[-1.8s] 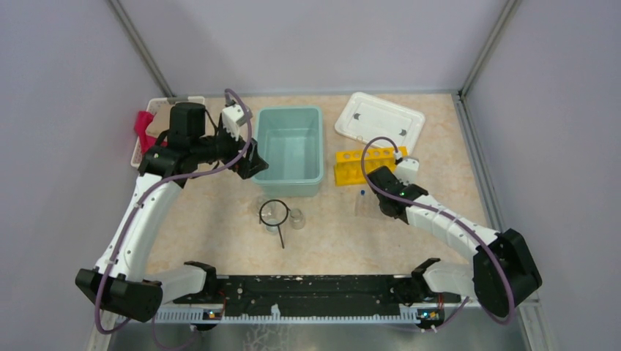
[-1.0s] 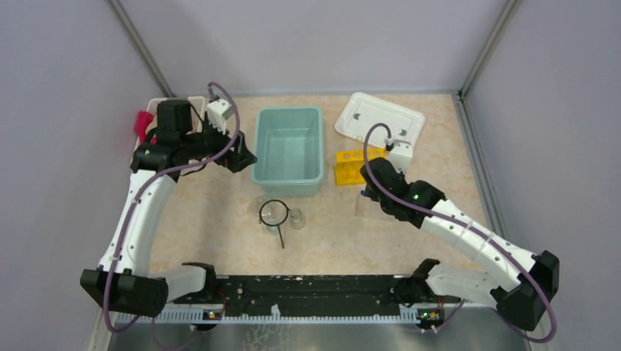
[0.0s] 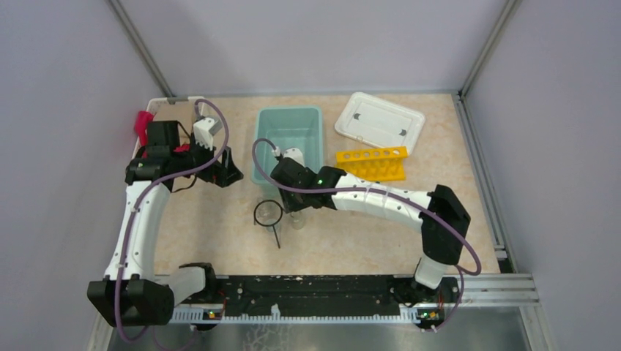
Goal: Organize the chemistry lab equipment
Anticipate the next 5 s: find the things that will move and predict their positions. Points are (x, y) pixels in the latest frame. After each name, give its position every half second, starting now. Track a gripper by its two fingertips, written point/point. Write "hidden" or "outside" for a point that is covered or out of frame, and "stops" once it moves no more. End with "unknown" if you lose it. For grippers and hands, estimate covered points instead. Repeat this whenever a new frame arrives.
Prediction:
black wire tripod stand: (269, 218) (268, 218) (267, 222) (266, 227) (267, 225) (261, 208) (268, 179) (276, 149) (282, 140) (289, 139) (298, 143)
robot's left gripper: (222, 165)/(242, 175) (221, 165)/(242, 175) (220, 164)/(241, 174) (220, 164)/(241, 174) (219, 161)/(240, 171) (215, 155)/(237, 166) (211, 154)/(234, 164) (212, 154)/(234, 164) (211, 154)/(234, 164) (212, 156)/(234, 165) (220, 165)/(240, 176)
robot's right gripper: (286, 205)/(296, 202) (276, 208)/(286, 204) (278, 213)/(279, 212) (274, 216)/(275, 216) (269, 215)/(270, 215) (258, 189)/(258, 189) (284, 122)/(284, 122) (279, 128)/(279, 128) (276, 125)/(276, 125) (293, 126)/(294, 127) (295, 132)/(315, 133)

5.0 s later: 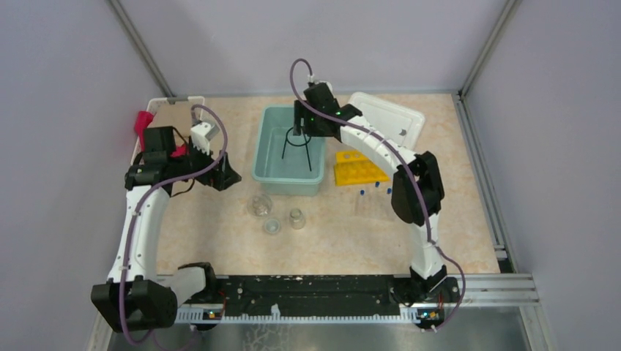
clear glass flask: (260, 205) (260, 205) (260, 205) (260, 205) (259, 205) (257, 207) (250, 201) (244, 175) (265, 160) (273, 161) (281, 162)
robot's left gripper: (220, 166)/(240, 177) (232, 181)/(248, 193) (251, 193)/(263, 209) (253, 190)/(263, 202) (255, 194)/(263, 204) (258, 194)/(263, 199) (253, 198)/(256, 202) (241, 156)/(245, 161) (268, 143)/(272, 147) (279, 147)/(282, 151) (284, 151)/(287, 154)
robot's right gripper: (294, 132)/(315, 132) (291, 135)/(315, 132) (324, 163)/(348, 162) (328, 166)/(351, 166) (329, 168)/(352, 169) (331, 170)/(353, 171) (331, 172)/(352, 173) stops

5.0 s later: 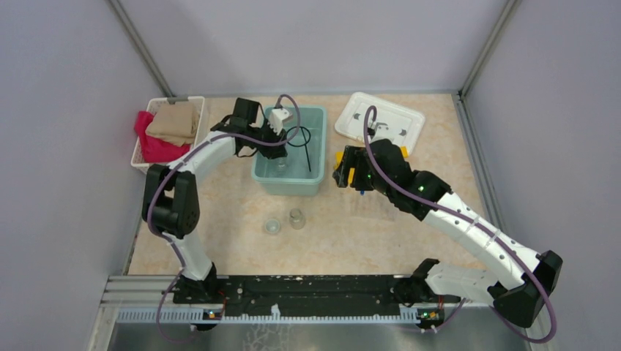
robot's left gripper: (284, 151)/(287, 154) (285, 148)/(288, 152) (272, 133)/(288, 151) (250, 124)/(270, 145) (228, 151)/(251, 166) (224, 160)/(246, 174) (227, 169)/(247, 185) (228, 172)/(248, 188) (230, 172)/(249, 189) (231, 174)/(249, 192) (241, 188)/(254, 205)
robot's right gripper: (335, 173)/(357, 174) (334, 174)/(355, 175) (323, 183)/(346, 182) (290, 214)/(313, 206) (287, 219)/(304, 211) (287, 219)/(299, 213) (286, 215)/(298, 209) (290, 214)/(298, 209) (280, 153)/(291, 149) (290, 159)/(299, 156) (292, 163)/(301, 160)

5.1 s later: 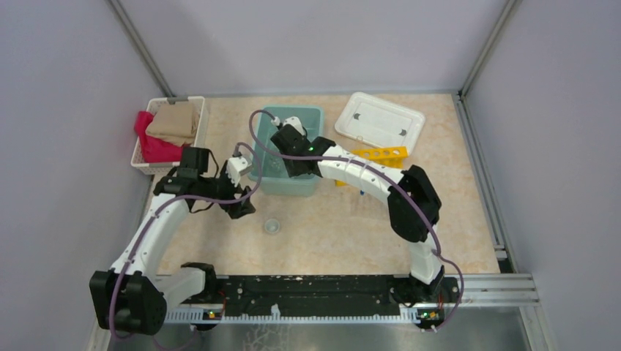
small round translucent cup: (273, 226) (273, 226) (273, 226) (272, 226) (270, 210) (270, 174) (275, 164) (277, 170) hidden hidden (278, 175)
robot's left gripper: (243, 192)/(255, 210) (250, 199)/(260, 218) (263, 204)/(270, 222) (271, 213)/(274, 224) (271, 214)/(271, 214) (275, 159)/(275, 159) (276, 152)/(276, 152) (278, 169)/(278, 169) (276, 165)/(284, 176) (275, 139)/(289, 158) (267, 128)/(283, 147)
robot's right gripper: (294, 168)/(303, 165) (293, 170)/(302, 166) (286, 153)/(304, 147) (299, 137)/(317, 134) (309, 142)/(328, 139) (345, 123)/(365, 125) (389, 111)/(415, 124) (406, 131)/(425, 146) (410, 138)/(425, 151) (413, 140)/(423, 148) (417, 141)/(418, 142)

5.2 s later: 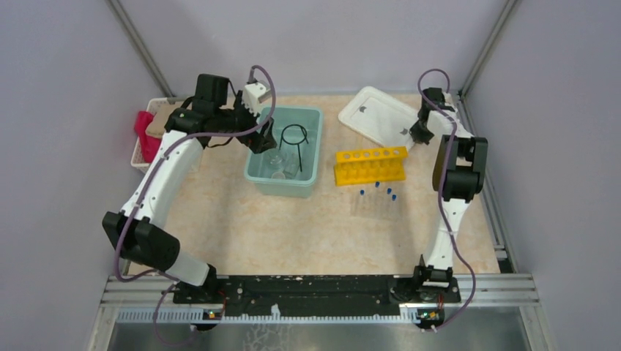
white plastic lid: (382, 119) (389, 97) (377, 72) (338, 71) (301, 103) (292, 128) (293, 132) (294, 135) (296, 138) (289, 152) (274, 143)
robot's left gripper: (259, 127)/(276, 144) (251, 122)/(269, 143) (245, 116)/(262, 142) (242, 97)/(262, 124) (237, 72)/(258, 104) (252, 93)/(263, 120) (253, 103)/(260, 127) (268, 119)/(269, 139) (270, 127)/(271, 136) (270, 132)/(270, 135) (265, 126)/(266, 129)
robot's right gripper: (416, 142)/(416, 142) (426, 105)/(427, 105) (422, 83)/(423, 84) (385, 62)/(385, 62) (352, 74)/(352, 74) (338, 98)/(339, 98) (336, 99)/(336, 99) (337, 99)/(337, 99) (338, 97)/(338, 96) (329, 98)/(346, 91) (329, 88)/(358, 82)

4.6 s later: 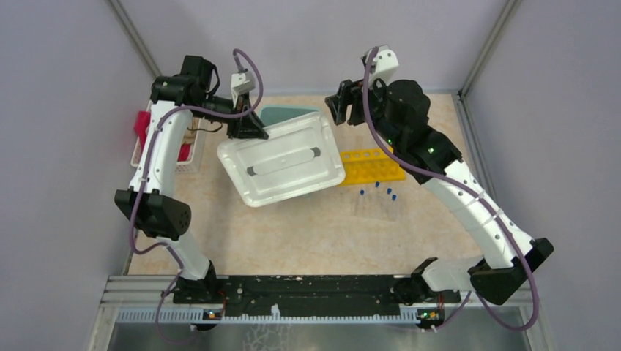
white plastic lid: (281, 159) (272, 137) (272, 143) (273, 151) (274, 162) (275, 168) (276, 161) stops
robot's left gripper: (269, 132)/(269, 136) (259, 117)/(260, 121) (256, 141)/(257, 146) (265, 151)/(266, 155) (269, 175)/(268, 181) (269, 184)/(263, 203) (262, 163)/(259, 183) (254, 152)/(252, 174) (238, 149)/(241, 177) (213, 143)/(225, 168) (212, 157)/(225, 180)
robot's right gripper: (327, 98)/(348, 91) (331, 83)/(363, 78) (336, 85)/(368, 84) (333, 101)/(364, 100) (313, 112)/(342, 111) (303, 127)/(330, 125) (302, 135)/(326, 131) (305, 139)/(327, 135) (310, 138)/(326, 135) (313, 139)/(325, 138) (315, 140)/(327, 139)

